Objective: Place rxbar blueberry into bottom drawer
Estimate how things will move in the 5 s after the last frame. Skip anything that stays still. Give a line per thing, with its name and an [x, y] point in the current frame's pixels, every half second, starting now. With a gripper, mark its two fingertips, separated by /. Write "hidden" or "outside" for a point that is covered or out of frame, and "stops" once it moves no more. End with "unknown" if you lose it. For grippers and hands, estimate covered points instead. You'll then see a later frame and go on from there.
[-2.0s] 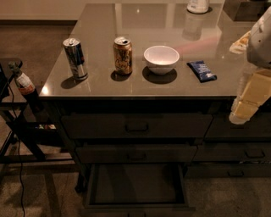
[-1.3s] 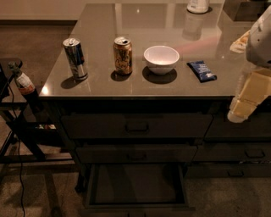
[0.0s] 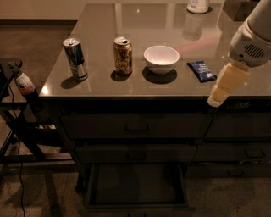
robot gripper: [214, 104]/[230, 53] [203, 97]/[223, 52] [195, 87]/[218, 48] [193, 85]/[216, 48] [191, 79]/[216, 45] [190, 72]/[218, 42] [189, 72]/[217, 43] [192, 72]/[221, 46] [191, 73]/[220, 49] [188, 75]/[218, 52] [181, 78]/[211, 58]

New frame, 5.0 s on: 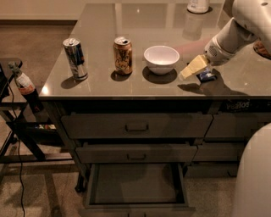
blue rxbar blueberry bar: [202, 71] [202, 71] [202, 71] [201, 72] [199, 72] [200, 72] [200, 72] [212, 82] [212, 83] [219, 93] [225, 103]
robot gripper: [181, 78]/[211, 58] [183, 79]/[212, 60] [186, 78]/[210, 63] [193, 76]/[205, 67] [195, 75]/[202, 70] [195, 74]/[202, 69] [195, 74]/[202, 69] [208, 84]/[214, 79] [208, 84]/[215, 80] [215, 96]/[221, 91] [221, 106]/[227, 101]

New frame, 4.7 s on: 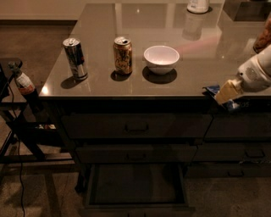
blue rxbar blueberry bar: [222, 99] [227, 105] [230, 110] [221, 134] [213, 146] [203, 154] [188, 162] [180, 175] [174, 180] [170, 184] [164, 190]
robot gripper: [218, 101]/[224, 96] [222, 108]/[229, 103] [224, 113]/[231, 108] [216, 136]/[223, 132] [208, 149]/[215, 144] [198, 156]/[205, 152] [185, 164]/[191, 160] [174, 175]/[181, 174] [169, 181]/[176, 180] [165, 184]/[172, 185] [159, 189]/[167, 191]

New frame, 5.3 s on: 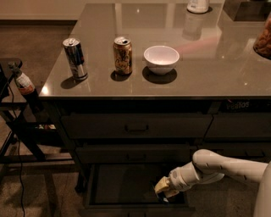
blue rxbar blueberry bar: [160, 192] [158, 193] [155, 196] [153, 194] [149, 192] [144, 188] [142, 184] [141, 187] [140, 189] [138, 189] [136, 188]
robot gripper: [156, 191]/[164, 195] [155, 192]/[162, 196] [151, 193]/[160, 199] [149, 192]/[158, 198] [146, 190]/[154, 196] [141, 186]/[149, 192] [139, 181]/[147, 187] [138, 184]/[145, 191] [137, 187]/[144, 194] [135, 187]/[142, 193] [134, 186]/[141, 192]

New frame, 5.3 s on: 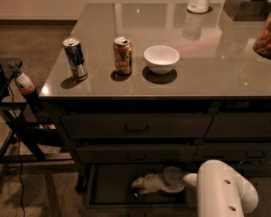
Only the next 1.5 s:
robot gripper: [133, 185]/[139, 192] [130, 181]/[141, 193] [128, 178]/[143, 195] [127, 175]/[144, 196]

